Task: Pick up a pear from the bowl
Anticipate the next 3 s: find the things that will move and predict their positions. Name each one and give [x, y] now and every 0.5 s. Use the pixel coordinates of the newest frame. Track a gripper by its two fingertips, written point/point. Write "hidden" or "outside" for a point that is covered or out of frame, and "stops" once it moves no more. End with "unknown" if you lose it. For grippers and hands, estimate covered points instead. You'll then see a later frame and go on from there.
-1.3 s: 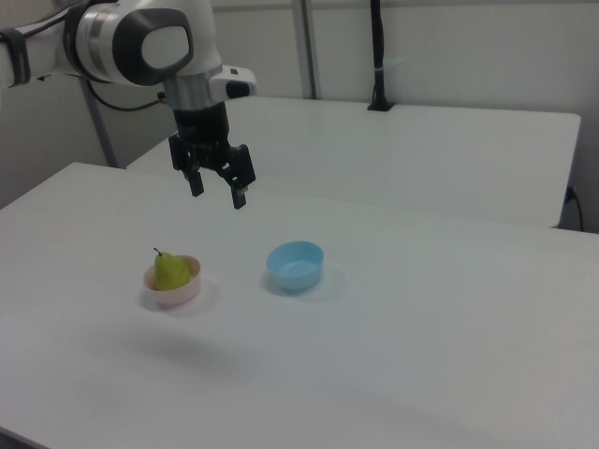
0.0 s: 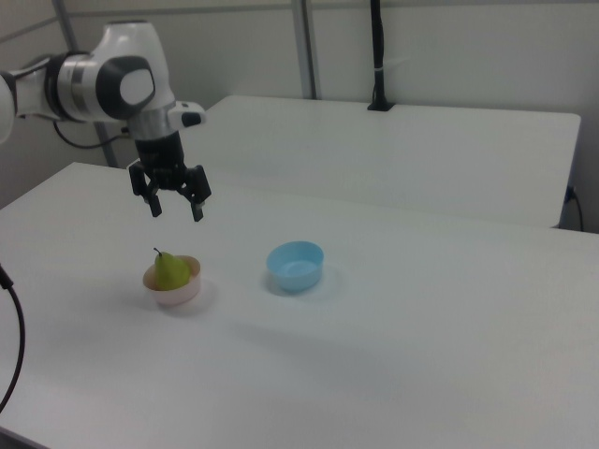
green pear: [171, 272] [169, 272] [167, 272] [166, 263] [167, 248] [203, 272] [239, 296]
gripper: [198, 220]/[161, 216] [190, 250]/[154, 249] [190, 269]/[154, 268] [182, 278]/[155, 279] [181, 252]/[153, 252] [227, 252]/[196, 249] [258, 300]/[227, 298]

